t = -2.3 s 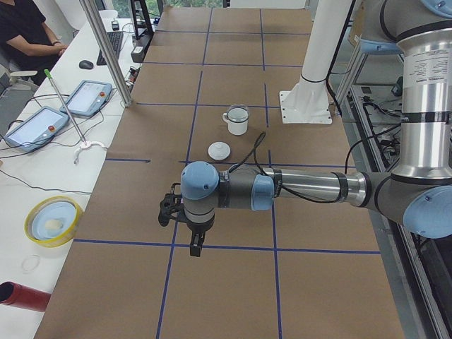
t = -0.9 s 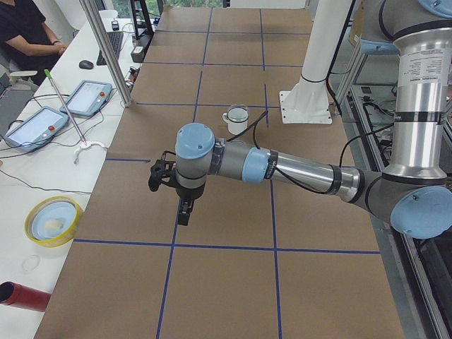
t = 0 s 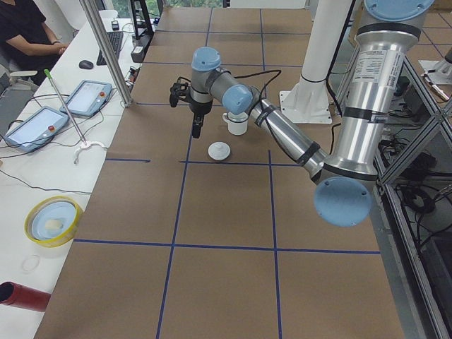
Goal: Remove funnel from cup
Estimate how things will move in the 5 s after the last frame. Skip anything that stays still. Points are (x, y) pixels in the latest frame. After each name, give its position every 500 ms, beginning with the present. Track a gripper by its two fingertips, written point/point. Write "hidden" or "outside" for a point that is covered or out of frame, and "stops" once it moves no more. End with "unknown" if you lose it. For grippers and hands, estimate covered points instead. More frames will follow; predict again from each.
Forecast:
clear glass funnel: (238, 114) (238, 114) (238, 114) (238, 114) (238, 114) (237, 110) (235, 104) (234, 98) (217, 96) (196, 94) (182, 108)
robot's left gripper: (196, 138)/(200, 120) (208, 119)/(211, 104) (217, 107)/(220, 94) (229, 108)/(230, 96) (238, 112)/(238, 101) (238, 113)/(238, 104) (238, 107)/(238, 107) (236, 95)/(236, 95) (220, 81)/(219, 81) (192, 86)/(191, 85) (173, 100)/(173, 99)

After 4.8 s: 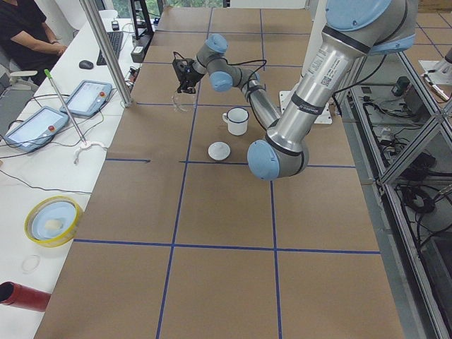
clear glass funnel: (184, 102) (179, 119) (176, 129) (174, 134) stops
robot's left gripper: (179, 94)/(179, 93) (171, 110)/(171, 109) (172, 121)/(172, 120) (170, 125)/(170, 124) (172, 129)/(167, 120) (178, 127)/(171, 111) (199, 131)/(197, 116) (205, 134)/(205, 119) (208, 141)/(207, 126) (215, 147)/(214, 132) (221, 150)/(220, 137)

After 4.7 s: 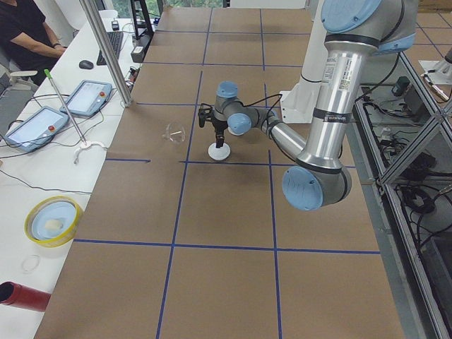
white round lid: (219, 150) (219, 150) (219, 150) (219, 150) (219, 149) (217, 144) (216, 140) (219, 124) (229, 112) (234, 110) (236, 111)
robot's left gripper: (218, 148)/(217, 133) (221, 152)/(220, 139) (221, 153)/(220, 143) (221, 152)/(220, 143) (221, 151)/(220, 143) (219, 150)/(219, 145) (217, 143)/(216, 138) (220, 121)/(219, 116) (232, 108)/(230, 103) (235, 108)/(234, 103) (237, 109)/(236, 105)

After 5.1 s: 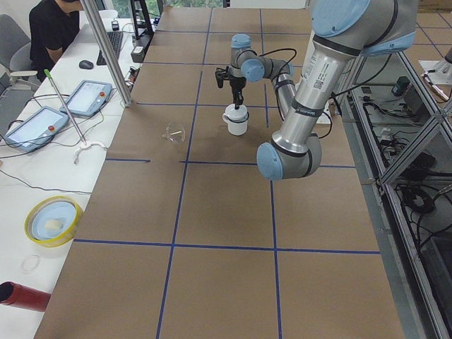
robot's left gripper: (237, 109)/(236, 105) (238, 110)/(236, 105) (239, 110)/(238, 105) (240, 111)/(238, 102) (240, 111)/(237, 99) (240, 108)/(237, 96) (237, 101)/(235, 88) (234, 103)/(232, 90) stops

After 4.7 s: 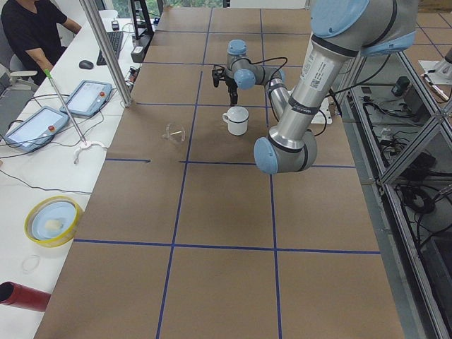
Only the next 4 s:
robot's left gripper: (233, 106)/(231, 93) (232, 102)/(231, 88) (219, 92)/(219, 77) (185, 117)/(191, 102) (161, 186)/(173, 168) (183, 241)/(193, 218) (202, 258)/(208, 233) stops

